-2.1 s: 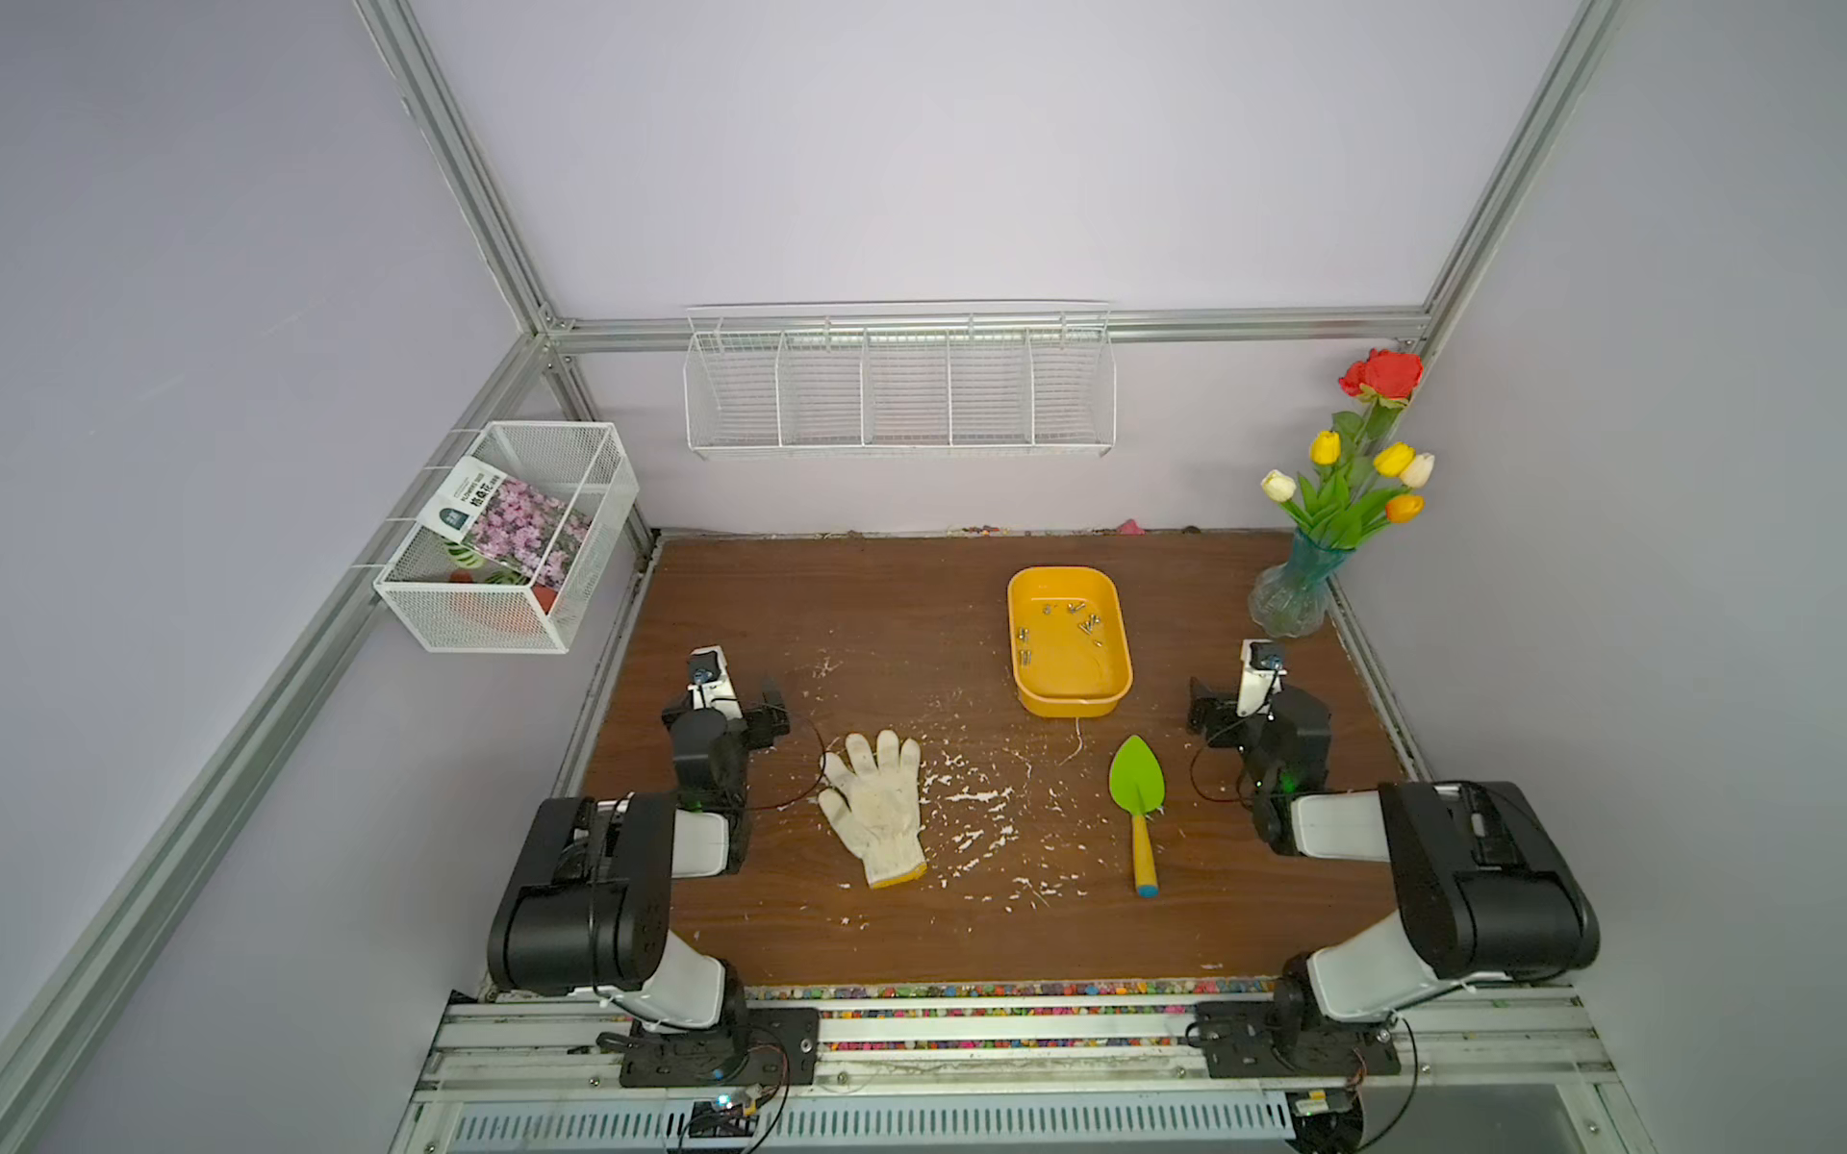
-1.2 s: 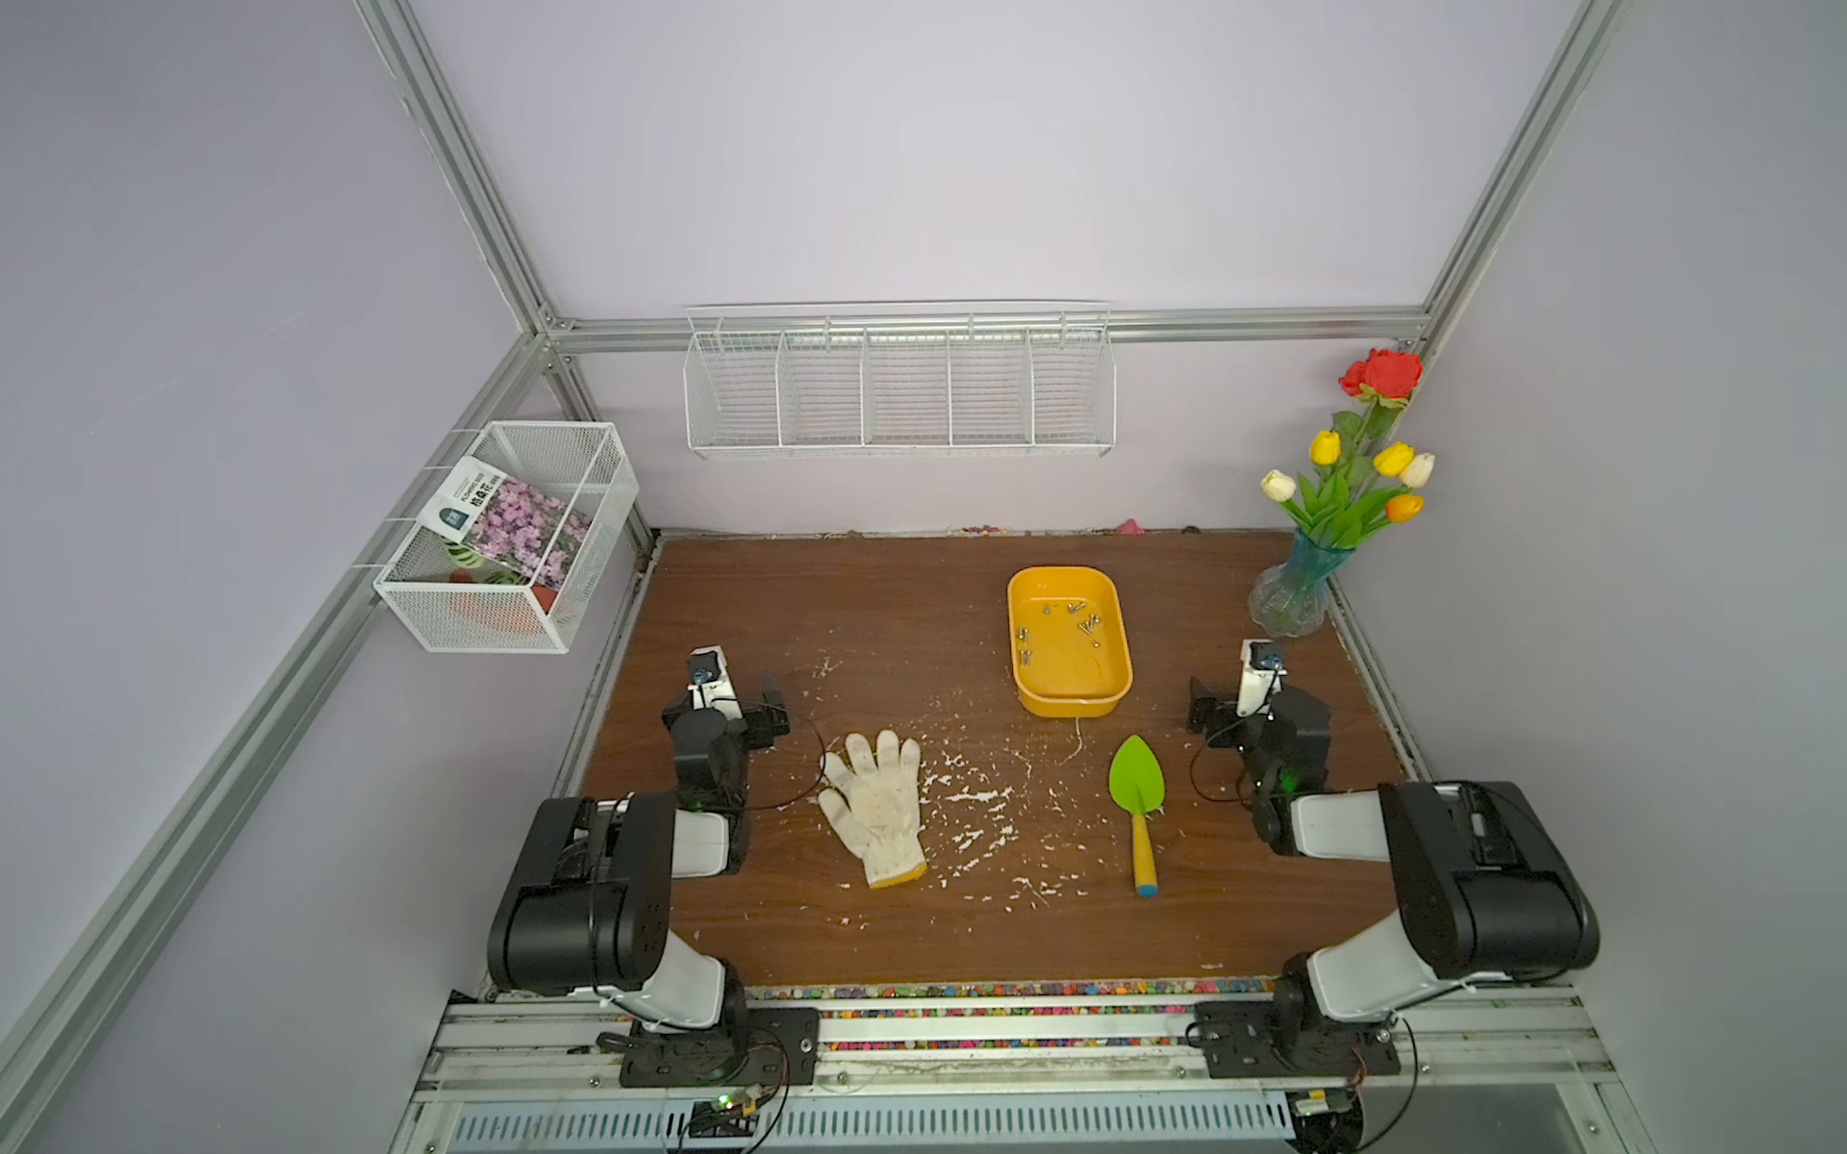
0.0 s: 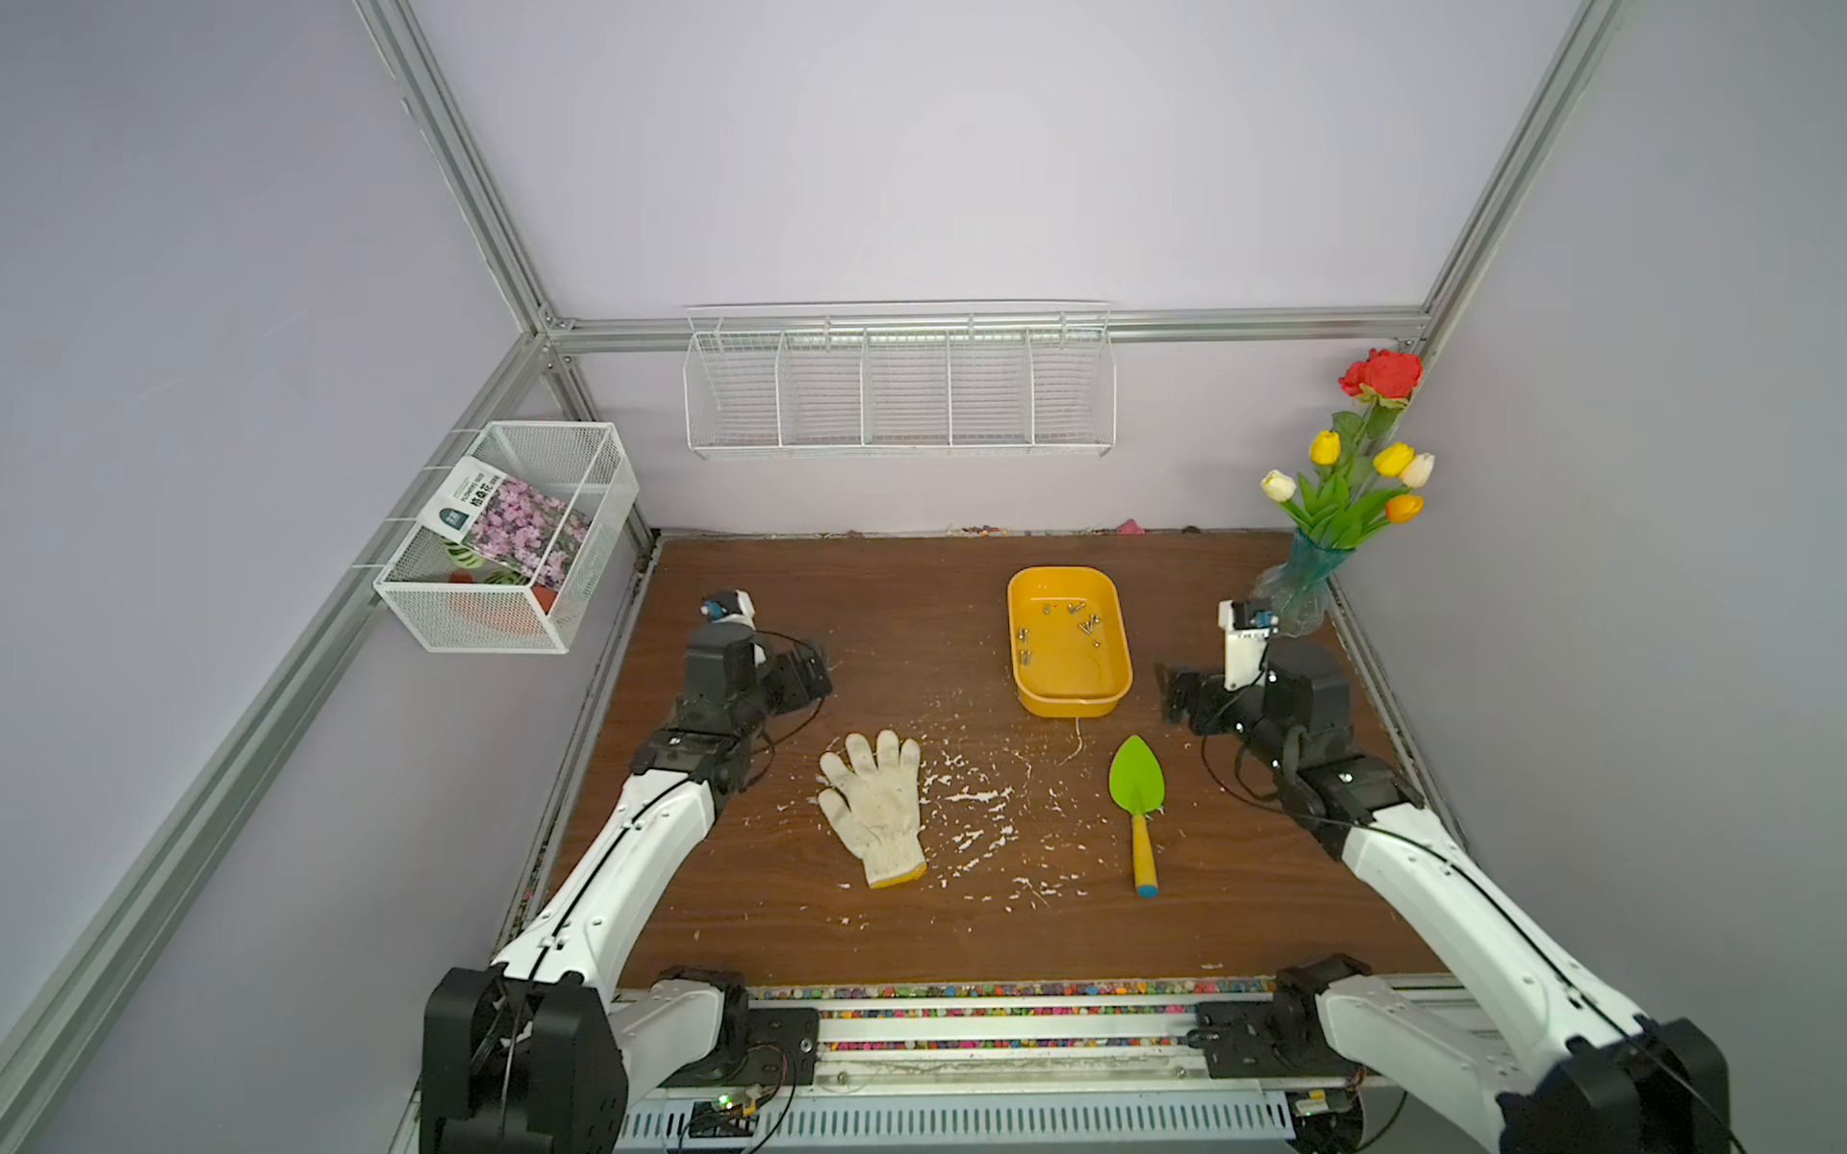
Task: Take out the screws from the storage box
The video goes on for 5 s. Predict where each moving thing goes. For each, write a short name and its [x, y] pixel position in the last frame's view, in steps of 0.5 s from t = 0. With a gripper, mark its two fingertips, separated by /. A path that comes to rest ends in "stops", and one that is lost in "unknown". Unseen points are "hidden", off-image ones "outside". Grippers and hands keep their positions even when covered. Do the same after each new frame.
white work glove: [874, 805] [875, 805] [875, 801] [842, 737] [783, 673] stops
green trowel with yellow handle: [1140, 805] [1140, 805] [1140, 805] [1140, 805] [1141, 806] [1143, 808] [1227, 736] [1250, 698] stops
left gripper: [811, 649]/[828, 687] [872, 743]/[880, 777] [869, 757]/[875, 782] [834, 689]/[836, 703] [775, 625]/[775, 640] [771, 609]/[774, 626] [906, 600]/[912, 620] [1013, 623]/[1013, 643] [1023, 652]/[1025, 670] [1024, 663]/[1023, 678] [1022, 668]/[1018, 679]
right gripper: [1163, 713]/[1160, 672] [1146, 800]/[1146, 762] [1145, 813]/[1143, 776] [1136, 853]/[1141, 821] [1134, 872]/[1157, 862] [1140, 865]/[1163, 860] [1215, 785]/[1235, 782] [1241, 736]/[1261, 733] [1246, 743]/[1268, 740] [1244, 735]/[1271, 732] [1227, 711]/[1255, 708]

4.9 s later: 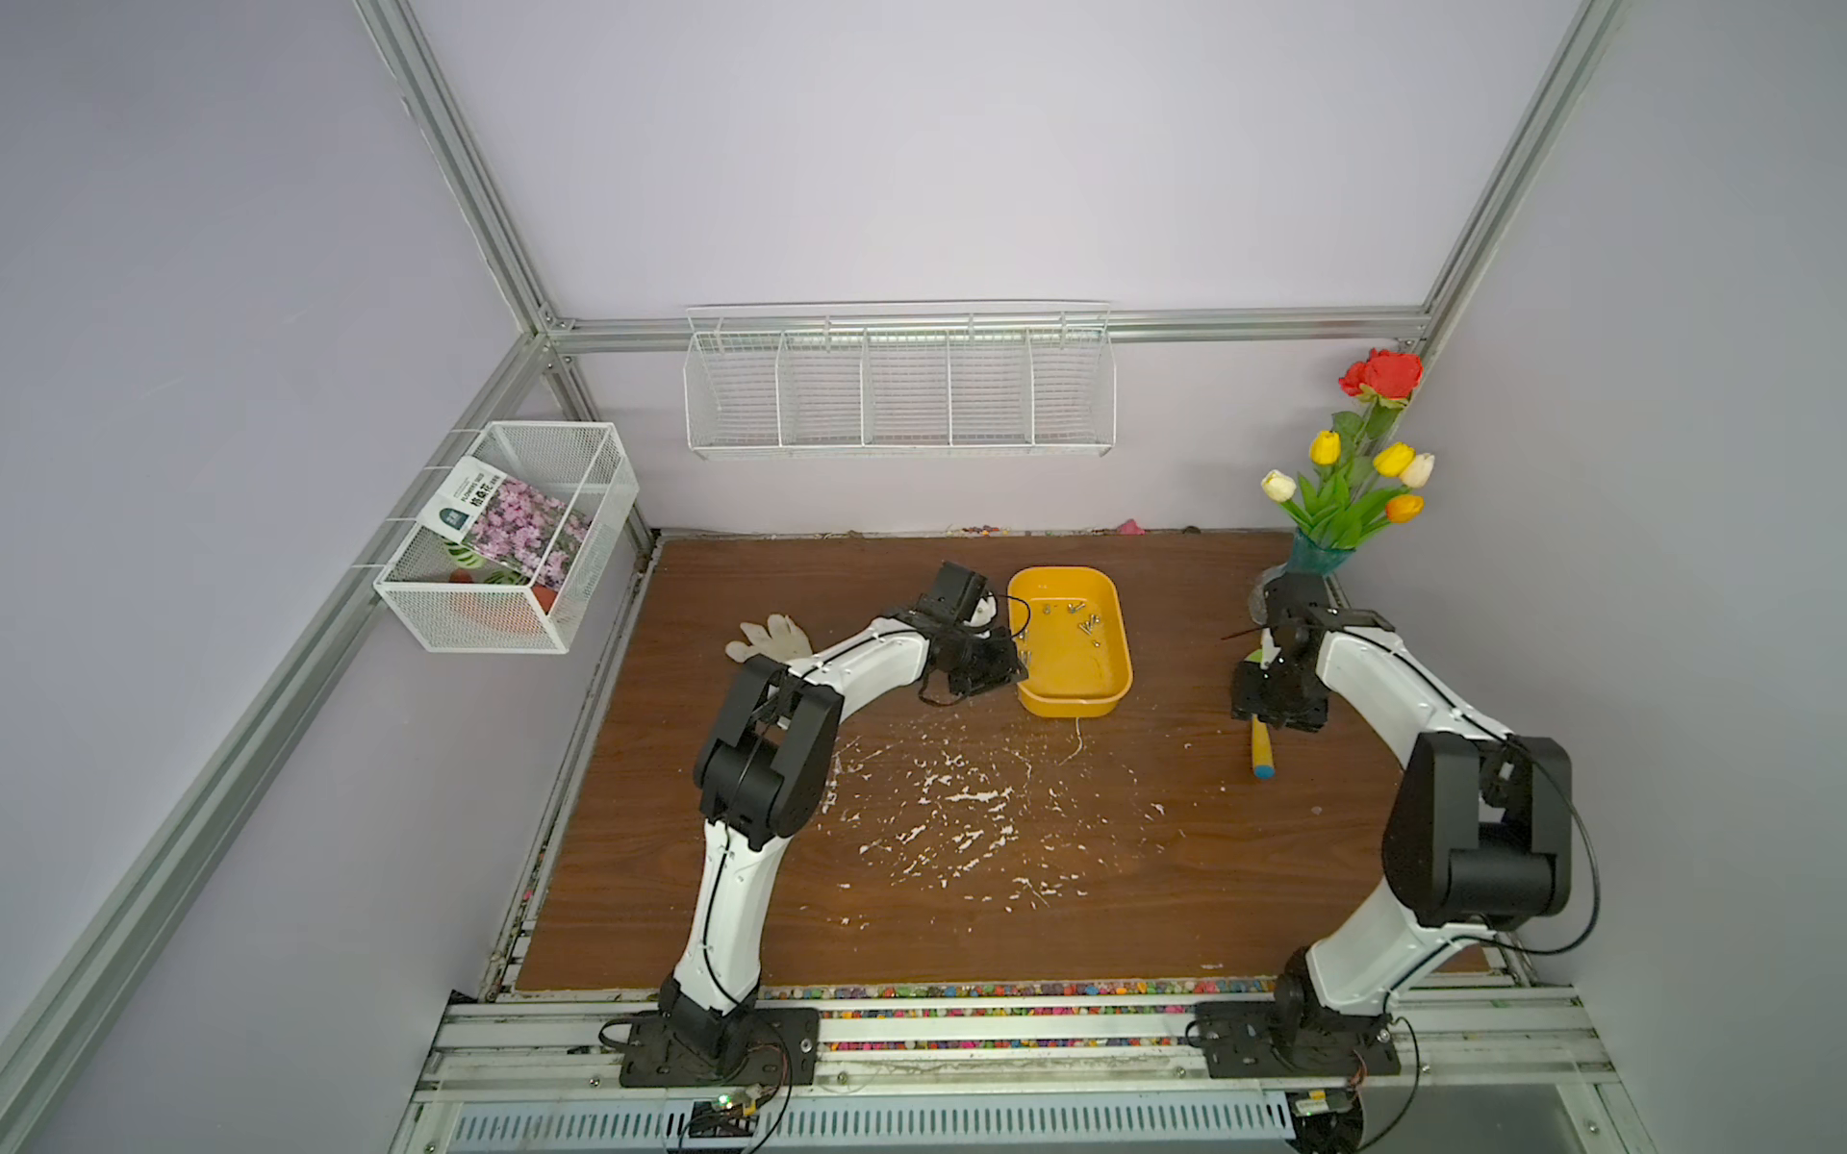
yellow storage box: [1068, 640] [1076, 652] [1050, 669] [1036, 703] [1026, 737] [1030, 771] stops
small silver screw: [1025, 646] [1050, 661] [1019, 661] [1006, 680] [996, 695] hidden hidden hidden hidden hidden hidden
left gripper: [1022, 666]/[1019, 678] [1022, 672]/[1016, 684] [996, 675]/[987, 687] [980, 714]/[971, 725] [968, 754]/[959, 766] [975, 802]/[964, 813] [973, 817]/[962, 834] [960, 747]/[963, 776] [909, 707]/[909, 733] stops
right gripper: [1238, 715]/[1267, 713] [1183, 692]/[1206, 690] [1131, 675]/[1143, 664] [1075, 701]/[1079, 688] [1026, 727]/[1023, 713] [1007, 757]/[1001, 743] [1005, 776]/[999, 762] [995, 777]/[986, 763] [981, 790]/[969, 776] stops

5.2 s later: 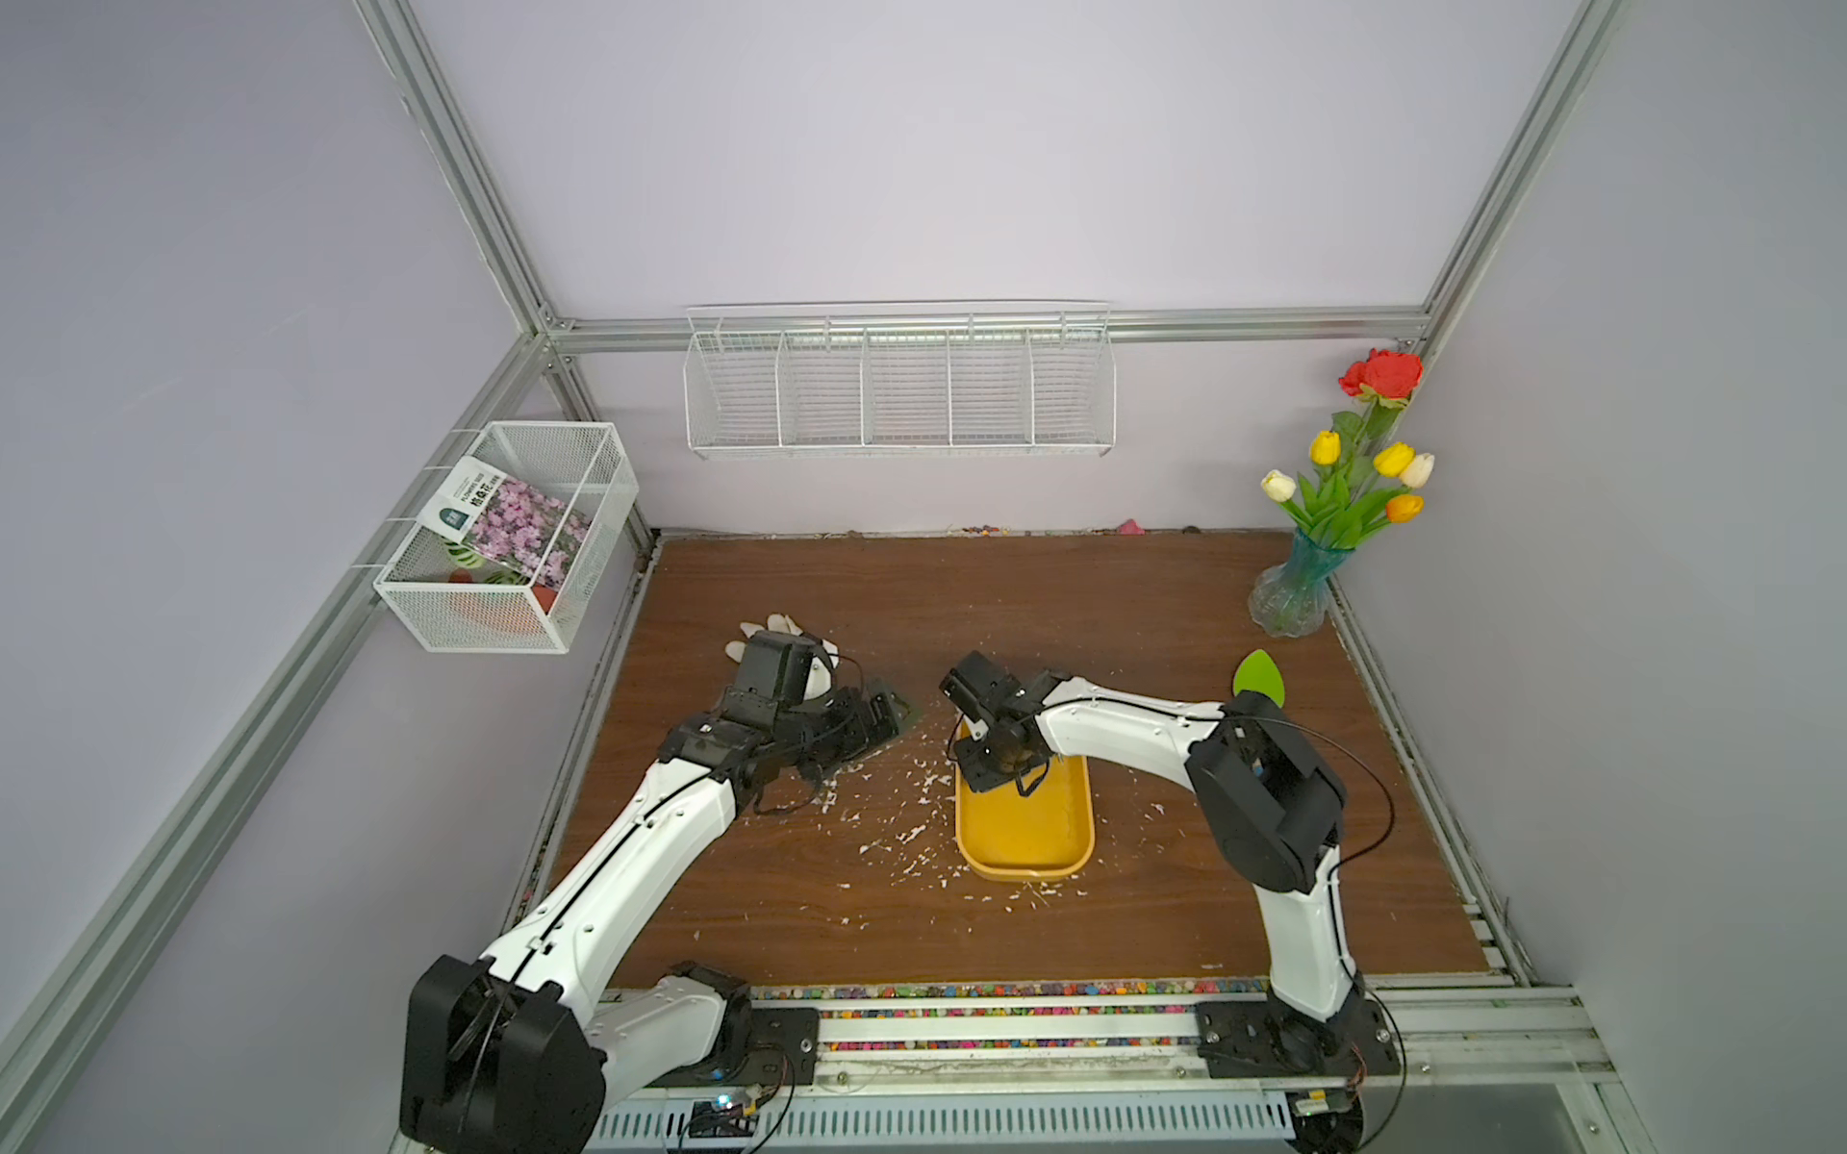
left gripper: [903, 701]/[903, 730] [900, 703]/[902, 732] [901, 706]/[902, 733] [927, 703]/[925, 731] [1000, 712]/[994, 733] [1051, 727]/[1041, 741] [1053, 741]/[1039, 755] [1055, 736]/[1041, 750] stops
right gripper: [973, 788]/[964, 776] [975, 788]/[968, 781] [982, 788]/[977, 782] [1029, 758]/[1023, 752] [1097, 773]/[1091, 767] [1135, 799]/[1130, 793] stops

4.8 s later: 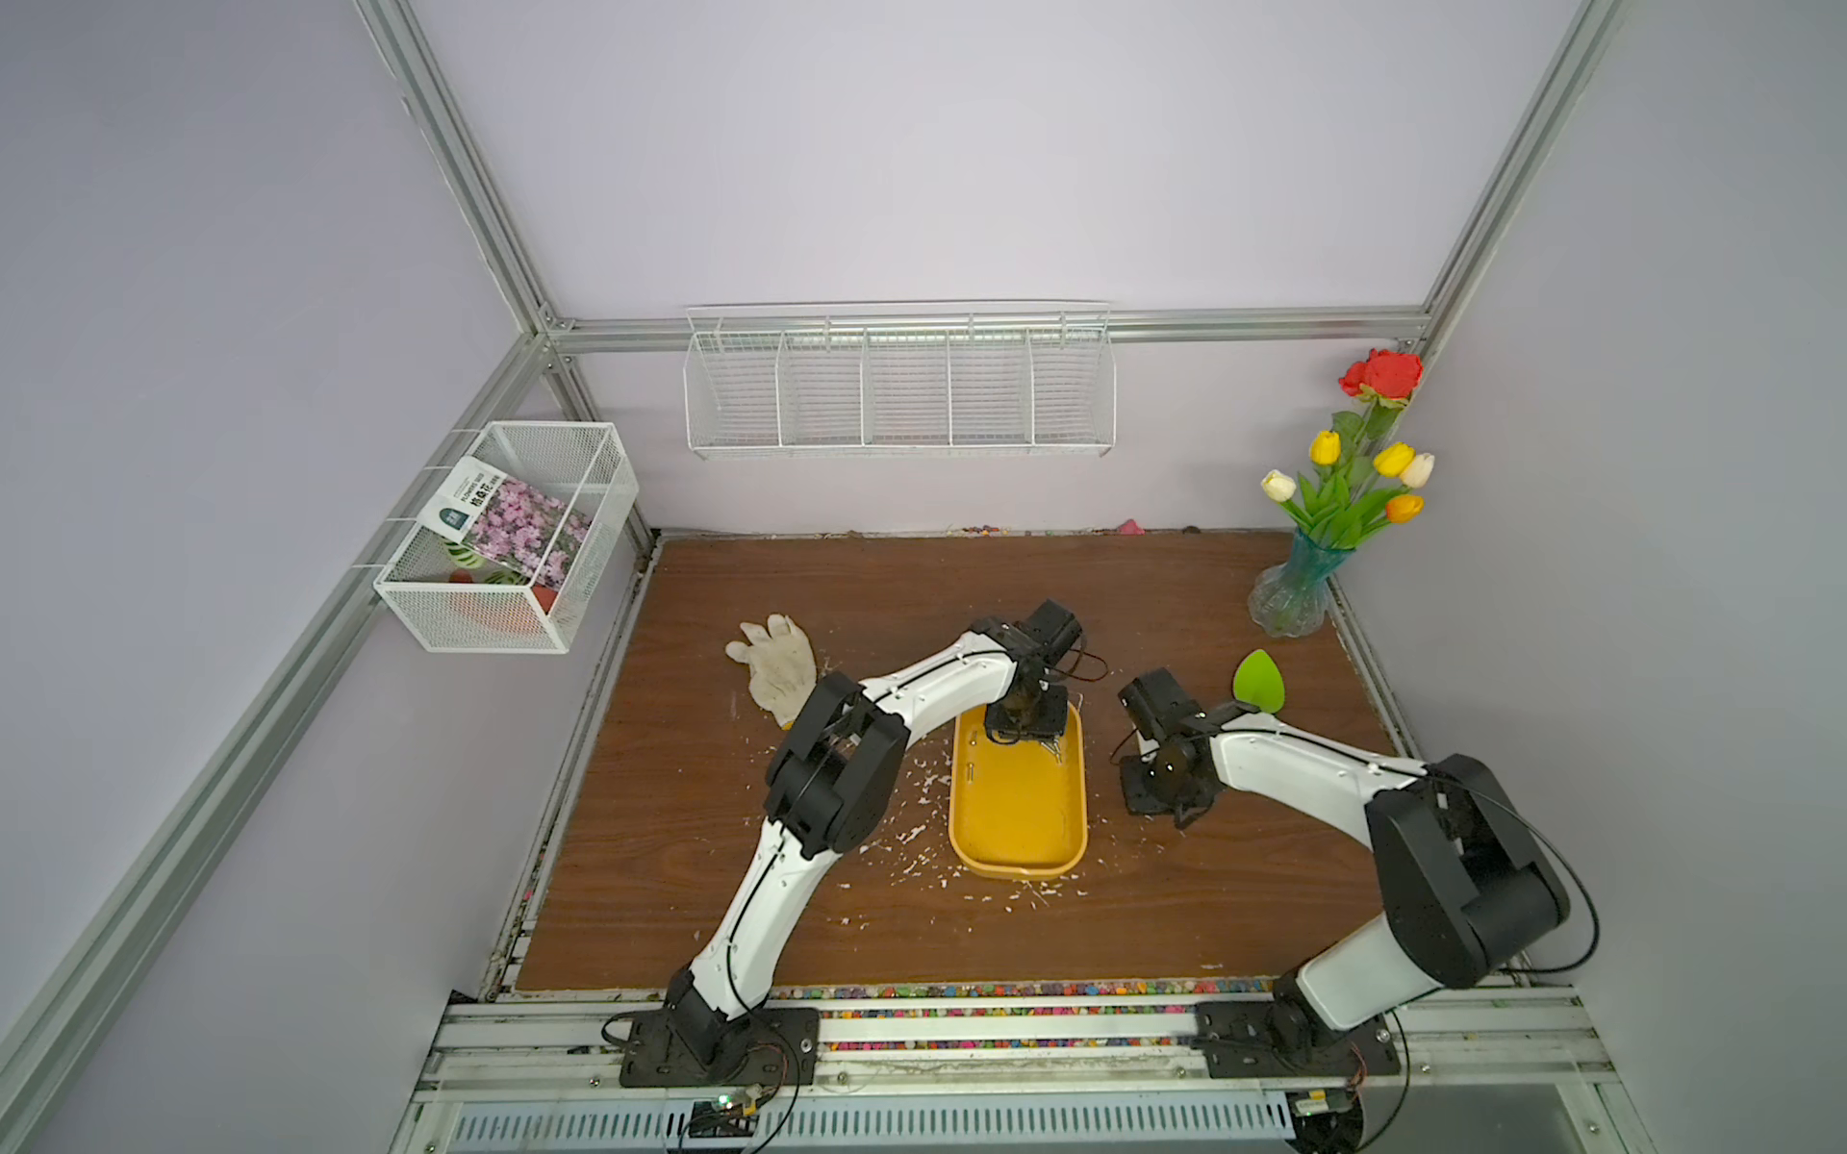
left gripper: [1059, 730]/[1050, 741] [1059, 730]/[1050, 741] [1057, 730]/[1048, 739] [1043, 732]/[1035, 740] [1039, 729]/[1033, 734] [1035, 725]/[1029, 731] [1002, 711]/[996, 716] [970, 696]/[964, 702] [909, 739]/[903, 745] [909, 766]/[903, 772] [910, 773]/[904, 779]
right gripper: [1134, 811]/[1128, 805] [1134, 811]/[1128, 805] [1134, 811]/[1128, 805] [1134, 814]/[1125, 805] [1130, 815]/[1120, 805] [1122, 813]/[1113, 801] [1092, 789]/[1082, 775] [1061, 765]/[1050, 749] [1022, 755]/[1011, 740] [1029, 769]/[1017, 755] [1030, 774]/[1019, 761]

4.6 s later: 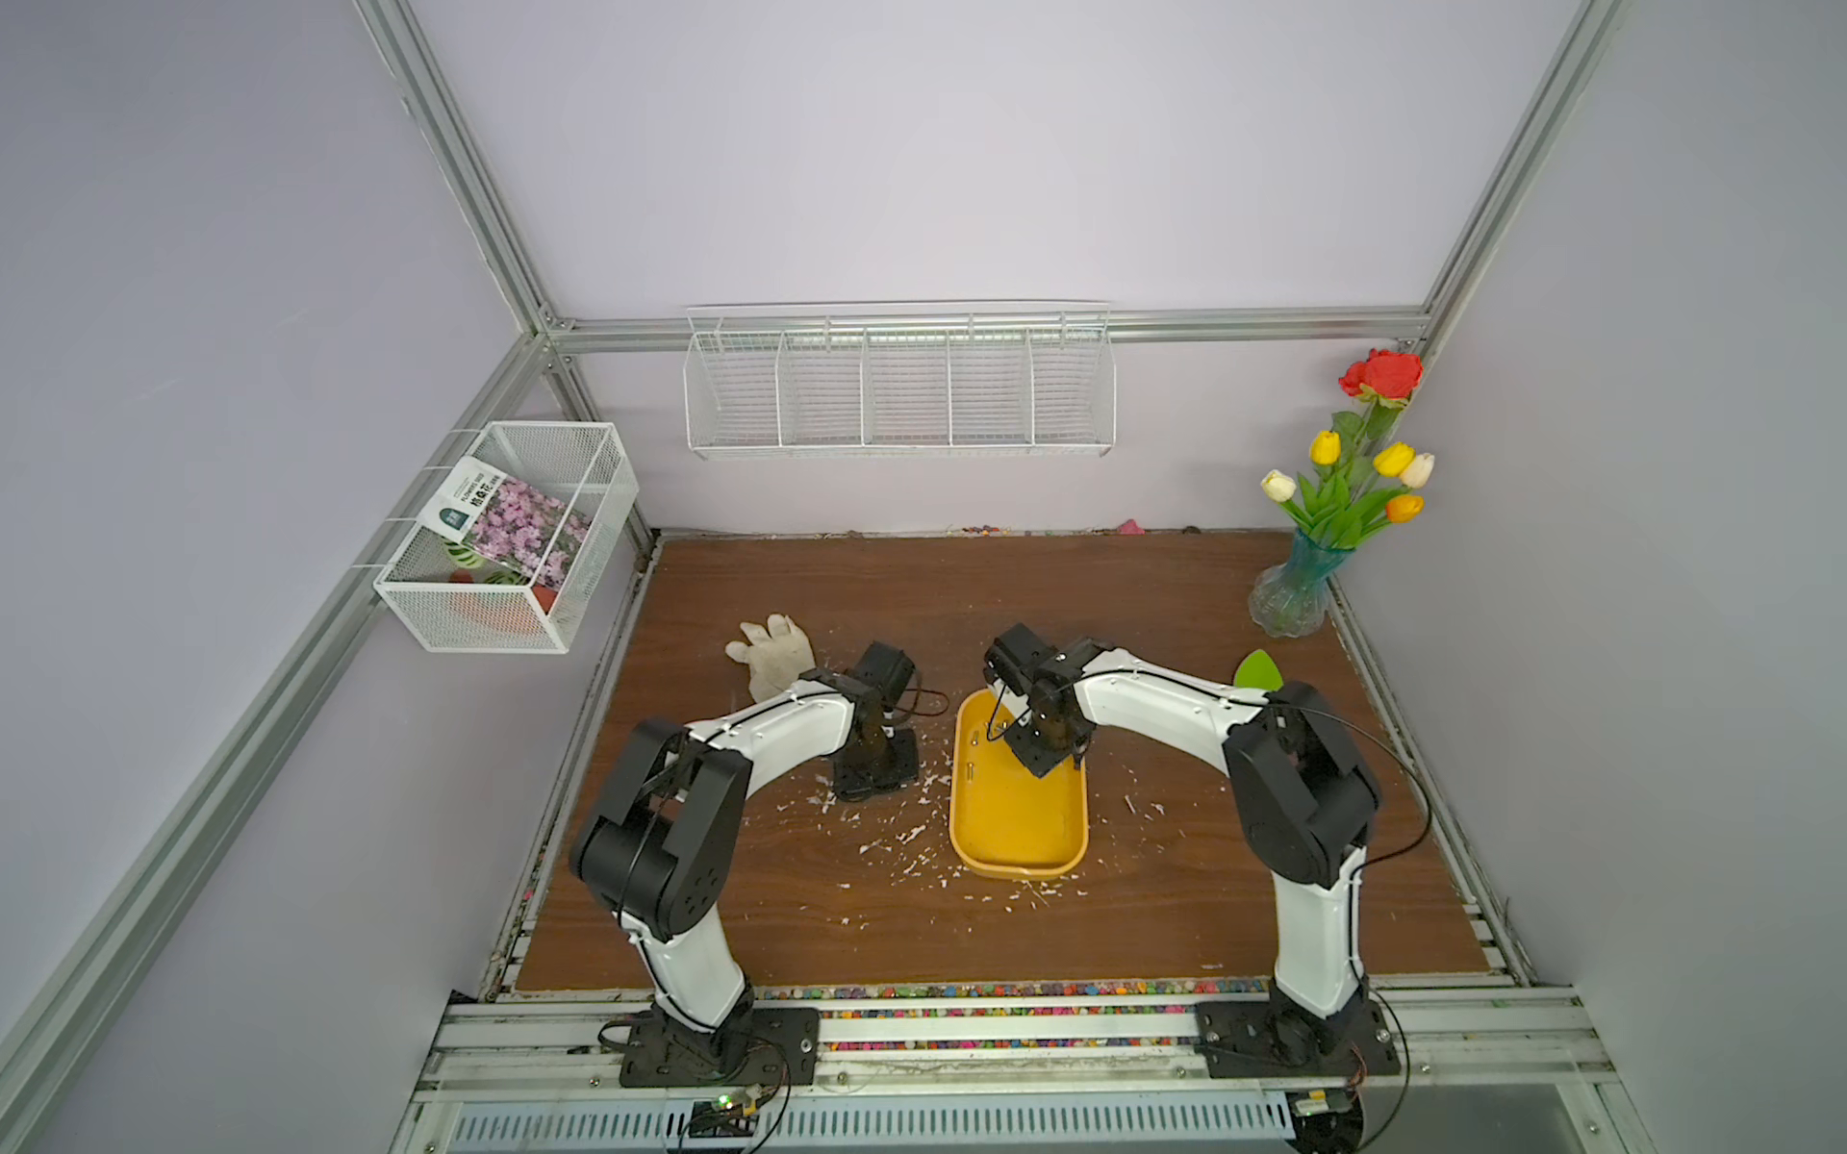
left gripper: [909, 773]/[903, 779] [911, 773]/[905, 779] [913, 773]/[906, 780] [915, 772]/[905, 782] [915, 749]/[903, 761] [967, 742]/[955, 753] [1039, 750]/[1025, 761] [1066, 753]/[1052, 765] [1067, 753]/[1052, 765] [1074, 752]/[1060, 764] [1080, 752]/[1069, 762]
right gripper: [1030, 773]/[1019, 759] [1030, 775]/[1019, 762] [1030, 776]/[1020, 765] [1030, 777]/[1023, 770] [1032, 770]/[1026, 765] [1070, 784]/[1064, 779] [1120, 811]/[1114, 806] [1139, 822]/[1130, 815] [1136, 813]/[1125, 803] [1135, 792]/[1125, 780] [1138, 790]/[1129, 776]

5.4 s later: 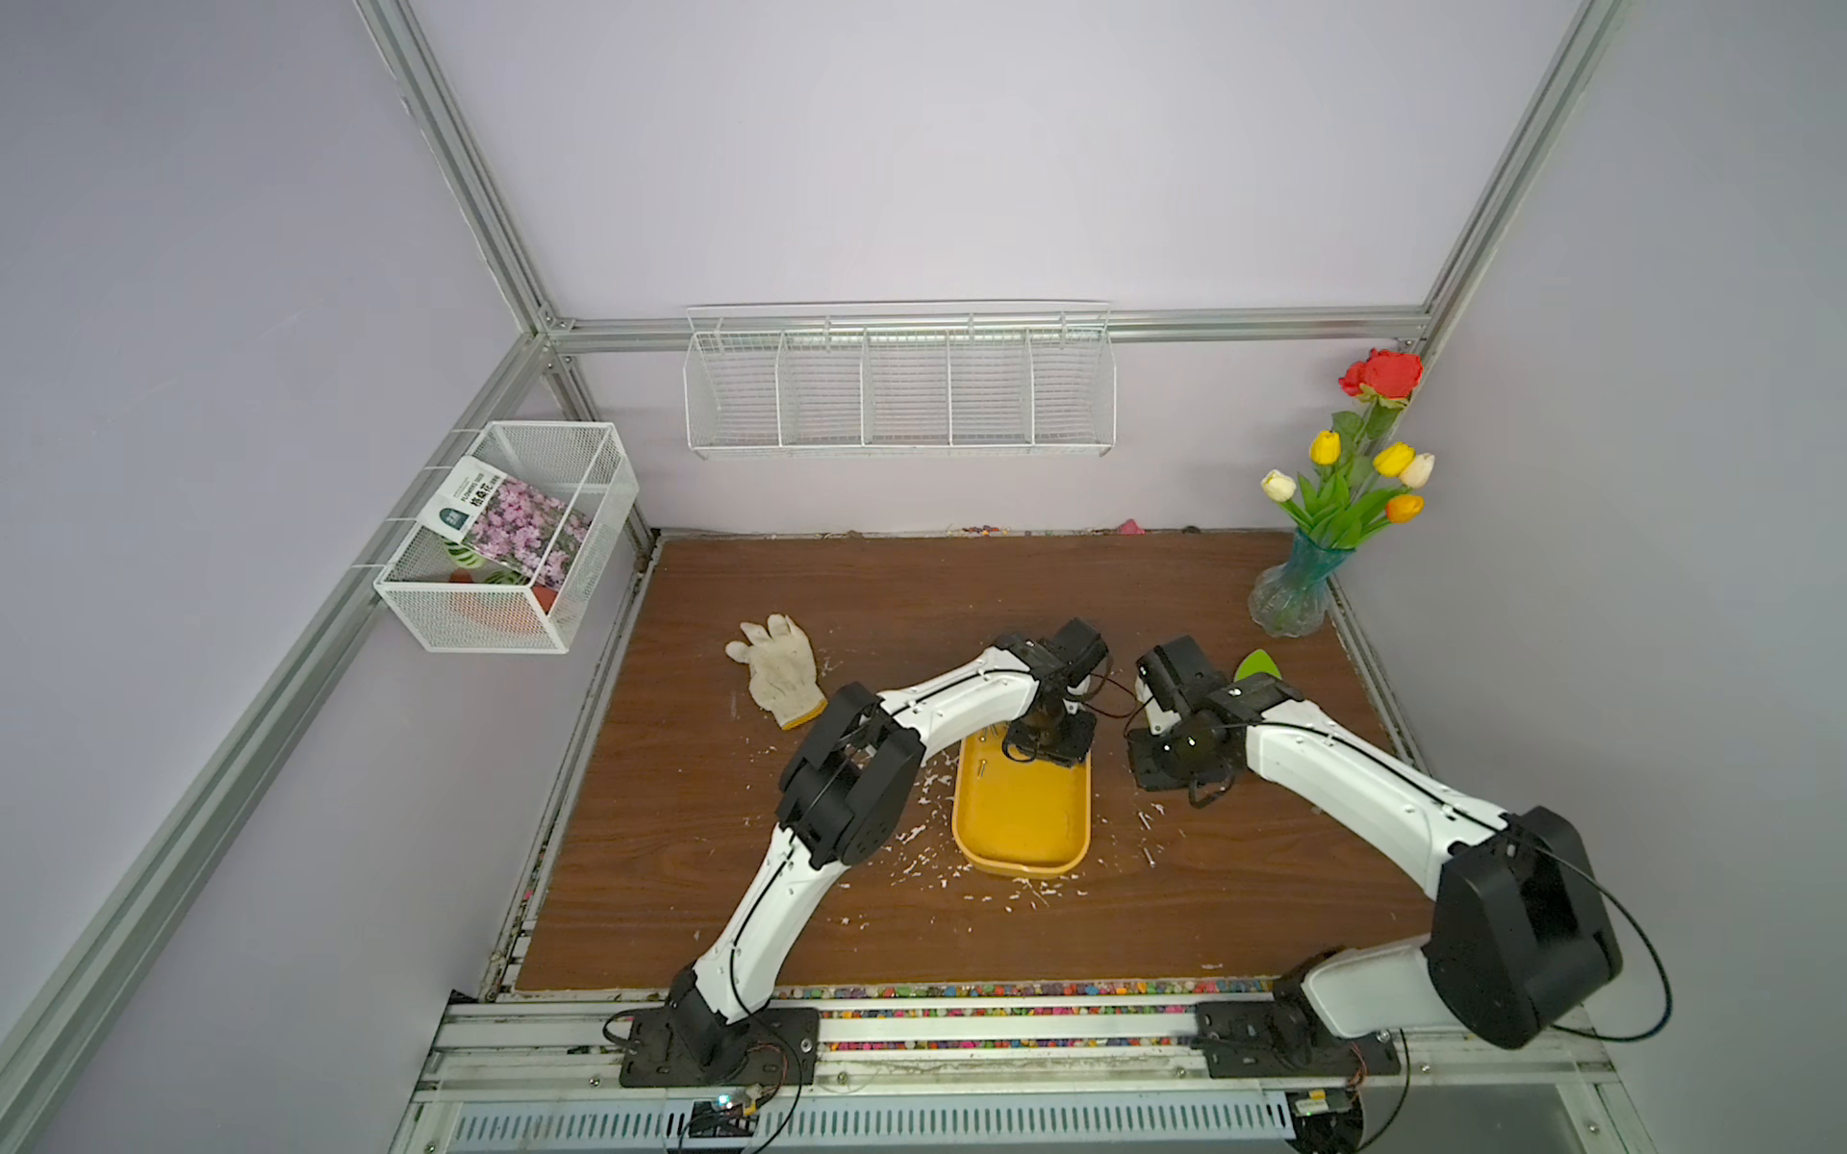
left gripper: [1082, 756]/[1074, 765] [1082, 756]/[1076, 762] [1033, 727]/[1027, 733] [952, 721]/[947, 726] [909, 756]/[903, 762] [912, 765]/[906, 770] [929, 765]/[921, 776] [938, 759]/[929, 770] [943, 740]/[934, 751] [944, 717]/[935, 729] [938, 731]/[929, 742]
right gripper: [1140, 790]/[1131, 776] [1140, 790]/[1131, 776] [1111, 770]/[1100, 755] [1042, 770]/[1031, 756] [998, 782]/[987, 767] [975, 779]/[967, 765] [967, 773]/[958, 762] [958, 762]/[950, 750] [963, 759]/[954, 748] [994, 752]/[983, 740] [975, 758]/[965, 747]

